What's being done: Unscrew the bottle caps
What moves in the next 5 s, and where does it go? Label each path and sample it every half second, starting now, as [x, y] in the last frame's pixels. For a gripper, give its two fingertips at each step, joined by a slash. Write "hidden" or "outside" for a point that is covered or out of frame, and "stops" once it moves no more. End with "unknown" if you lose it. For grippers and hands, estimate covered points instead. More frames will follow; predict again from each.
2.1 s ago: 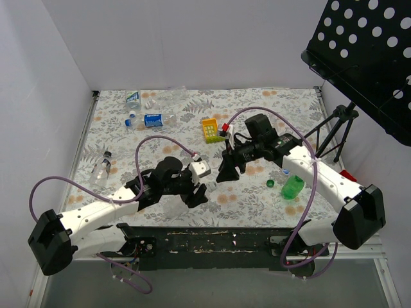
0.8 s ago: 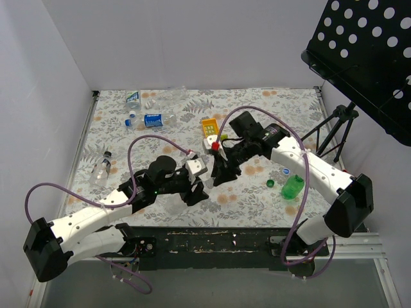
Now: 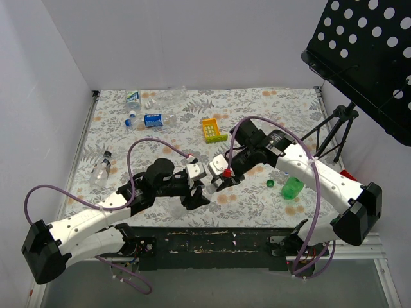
white bottle cap: [214, 186] [213, 185] [214, 185] [215, 184] [215, 184] [215, 184] [214, 184] [213, 189] [215, 189] [218, 187] [223, 174]
robot's left gripper: [205, 188]/[210, 201] [204, 186]/[210, 199] [204, 187]/[210, 199] [205, 185]/[212, 197] [206, 183]/[214, 194] [206, 183]/[214, 193] [204, 185]/[211, 198] [205, 193]/[207, 206] [208, 194]/[208, 205] [210, 192]/[209, 201] [206, 194]/[206, 203]
robot's right gripper: [215, 190]/[212, 184] [225, 178]/[222, 158] [223, 184]/[223, 172] [218, 181]/[219, 174] [214, 183]/[216, 176] [215, 180]/[216, 177] [213, 185]/[212, 180] [215, 194]/[210, 187] [219, 193]/[214, 187] [220, 188]/[215, 182] [226, 176]/[222, 169]

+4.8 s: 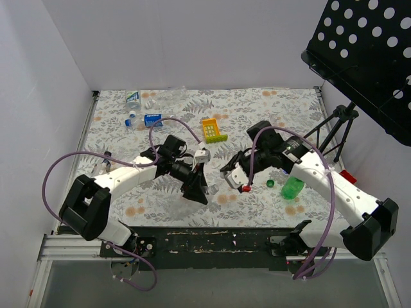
large clear plastic bottle: [191, 199] [175, 185] [159, 171] [154, 168] [154, 168] [155, 169] [158, 171] [172, 182] [185, 191] [188, 191] [189, 192]
white bottle cap: [223, 174] hidden hidden hidden hidden hidden [196, 149] stops
robot's left gripper: [209, 194]/[208, 202] [198, 178]/[201, 190] [172, 155]/[183, 165] [161, 152]/[174, 160] [162, 153]/[175, 161] [162, 153]/[175, 161] [164, 154]/[177, 163] [185, 167]/[193, 180] [196, 172]/[201, 186] stops
robot's right gripper: [224, 179]/[220, 172] [225, 162]/[225, 154] [215, 150]/[217, 146] [191, 150]/[193, 145] [194, 152]/[197, 147] [194, 152]/[197, 146] [192, 144]/[195, 136] [202, 163]/[198, 149] [206, 181]/[198, 167] [204, 184]/[196, 171] [198, 180]/[193, 173]

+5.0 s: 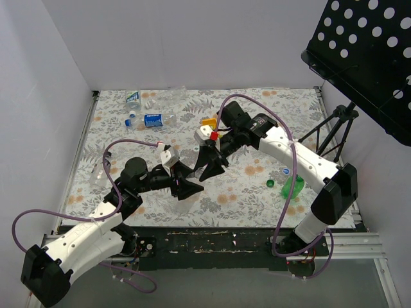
large clear plastic bottle: [189, 192] [192, 182] [196, 163] [203, 137] [208, 133] [212, 131] stops
robot's left gripper: [199, 174]/[204, 186] [194, 166]/[202, 183] [176, 156]/[192, 175] [159, 155]/[180, 170] stops
robot's right gripper: [198, 181]/[193, 173] [196, 179]/[191, 172] [197, 154]/[196, 146] [198, 127]/[200, 120] [202, 128]/[205, 122] [208, 121]/[211, 115] [207, 123]/[210, 117] [208, 128]/[213, 117] [208, 128]/[215, 115] [212, 120]/[221, 104] [225, 125]/[235, 106]

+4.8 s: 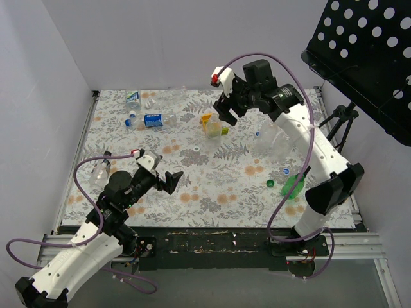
small clear bottle with black cap: [101, 170] [101, 170] hidden hidden hidden hidden [115, 164] [148, 155] [179, 170] [202, 186] [215, 194]
robot's left gripper: [162, 156]/[183, 171] [160, 155]/[182, 164] [153, 141]/[177, 142] [107, 151]/[131, 144] [95, 155]/[119, 155] [94, 169]/[113, 168] [113, 164]/[125, 162] [146, 147]/[157, 147] [182, 158]/[189, 168] [211, 175]/[215, 188] [221, 188]/[225, 202]
robot's right gripper: [220, 118]/[230, 100] [245, 140]/[255, 120] [244, 177]/[246, 154] [244, 189]/[244, 166] [245, 189]/[245, 165] [245, 188]/[245, 165] [245, 188]/[246, 164] [249, 193]/[248, 170] [256, 182]/[256, 158] [254, 181]/[255, 161] [247, 175]/[248, 162]

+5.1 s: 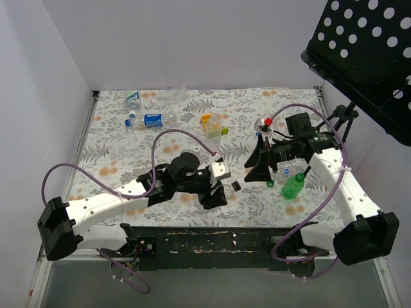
small clear bottle with black cap: [217, 195] [219, 193] [217, 194] [210, 192] [207, 194] [208, 192] [208, 191] [208, 191] [209, 193] [209, 195] [206, 196]
robot's left gripper: [224, 189]/[227, 203] [226, 186]/[231, 199] [225, 186]/[230, 200] [217, 187]/[219, 201] [212, 188]/[216, 201] [213, 186]/[218, 199] [216, 182]/[221, 196] [216, 183]/[221, 197] [216, 184]/[221, 198] [215, 190]/[216, 202] [216, 192]/[216, 203]
robot's right gripper: [244, 179]/[244, 166] [237, 186]/[237, 176] [237, 186]/[236, 183] [229, 186]/[226, 180] [233, 177]/[231, 159] [230, 185]/[232, 178] [226, 183]/[227, 181] [226, 183]/[227, 180] [227, 184]/[227, 181] [227, 189]/[224, 183] [228, 189]/[224, 182]

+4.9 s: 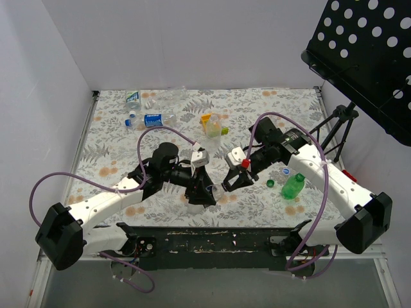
robot's left gripper: [216, 192]/[216, 203] [213, 189]/[214, 202] [214, 188]/[217, 203] [217, 181]/[221, 196] [219, 180]/[223, 195] [218, 180]/[223, 195] [216, 187]/[220, 202] [213, 189]/[213, 202] [209, 185]/[210, 198] stops
robot's right gripper: [228, 189]/[224, 182] [235, 188]/[230, 171] [237, 182]/[235, 165] [235, 184]/[236, 173] [233, 181]/[234, 175] [231, 180]/[232, 178] [231, 190]/[230, 185] [231, 182]/[231, 182] [234, 186]/[232, 174] [234, 182]/[233, 167] [231, 180]/[232, 171]

